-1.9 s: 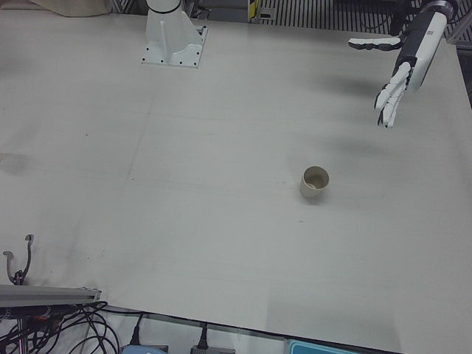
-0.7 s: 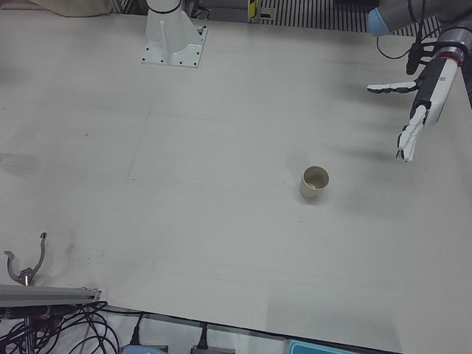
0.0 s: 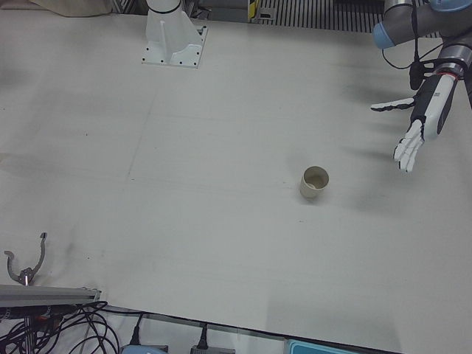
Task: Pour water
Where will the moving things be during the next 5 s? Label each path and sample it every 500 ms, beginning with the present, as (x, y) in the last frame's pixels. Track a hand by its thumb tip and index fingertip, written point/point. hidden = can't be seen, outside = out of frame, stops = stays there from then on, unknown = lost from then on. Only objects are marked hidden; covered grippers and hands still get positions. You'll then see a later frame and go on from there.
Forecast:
right robot hand: (371, 108)/(395, 159) (364, 114)/(392, 167) (366, 124)/(390, 179) (369, 134)/(388, 191) (366, 143)/(381, 200) (363, 151)/(374, 210) (349, 155)/(356, 213) (333, 158)/(334, 216) (322, 159)/(320, 216) (318, 158)/(317, 215) (314, 158)/(313, 215)

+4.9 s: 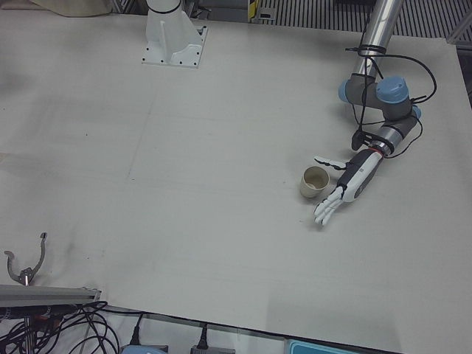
beige cup: (314, 182) (314, 182) (313, 182) (313, 182) (314, 182) (314, 181) (315, 181) (317, 179) (319, 176) (320, 175) (324, 173)
right robot hand: (315, 158)/(315, 215) (310, 160)/(309, 215) (305, 161)/(302, 216) (303, 162)/(300, 216) (306, 161)/(302, 215) (307, 161)/(302, 211) (306, 164)/(299, 205) (308, 163)/(298, 197) (310, 160)/(299, 191) (312, 159)/(302, 188) (314, 156)/(306, 184)

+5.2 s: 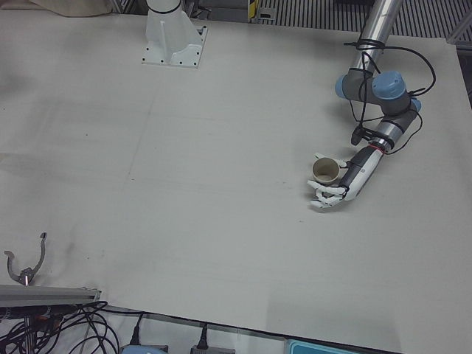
beige cup: (325, 172) (330, 171) (333, 170) (330, 168) (333, 166) (336, 164) (338, 162) (341, 160) (344, 158) (345, 156) (347, 155)
right robot hand: (316, 154)/(308, 182) (318, 152)/(313, 181) (320, 151)/(317, 179) (313, 157)/(315, 177) (316, 155)/(318, 175) (318, 153)/(321, 173) (321, 151)/(324, 171) (323, 148)/(327, 169) (326, 145)/(330, 167) (328, 143)/(332, 166) (329, 142)/(334, 165)

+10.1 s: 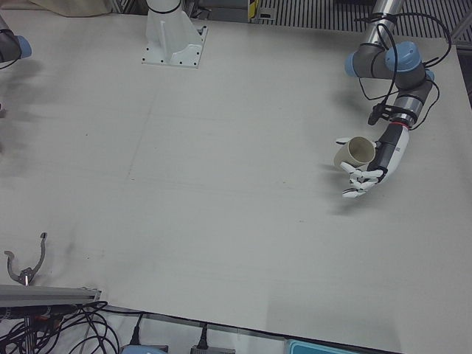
beige cup: (355, 153) (319, 154) (283, 154) (247, 155) (198, 139) (148, 122) (112, 109) (109, 107) (104, 101) (101, 94) (116, 111)
white cup: hidden hidden hidden hidden hidden hidden hidden (28, 51) (34, 61) (27, 70) (10, 76)
right robot hand: (336, 141)/(341, 164) (304, 140)/(304, 163) (271, 139)/(266, 163) (239, 139)/(229, 162) (193, 126)/(181, 147) (146, 112)/(132, 130) (112, 102)/(97, 118) (110, 100)/(95, 116) (105, 95)/(89, 110) (101, 89)/(86, 104) (117, 104)/(101, 121)
left robot hand: outside outside outside outside outside outside outside (40, 55)/(34, 69) (42, 58)/(40, 78) (34, 66)/(34, 90) (26, 81)/(15, 101)

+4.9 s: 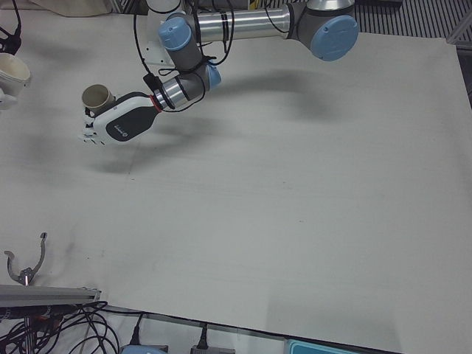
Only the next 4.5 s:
beige cup: (100, 100) (162, 143) (232, 162) (303, 177) (334, 185) (343, 189) (342, 190) stops
right robot hand: (100, 94)/(85, 111) (166, 130)/(146, 150) (229, 149)/(216, 172) (290, 163)/(288, 190) (319, 170)/(320, 198) (328, 172)/(333, 203) (332, 166)/(345, 214) (336, 160)/(357, 225) (341, 155)/(369, 233) (349, 153)/(385, 226)

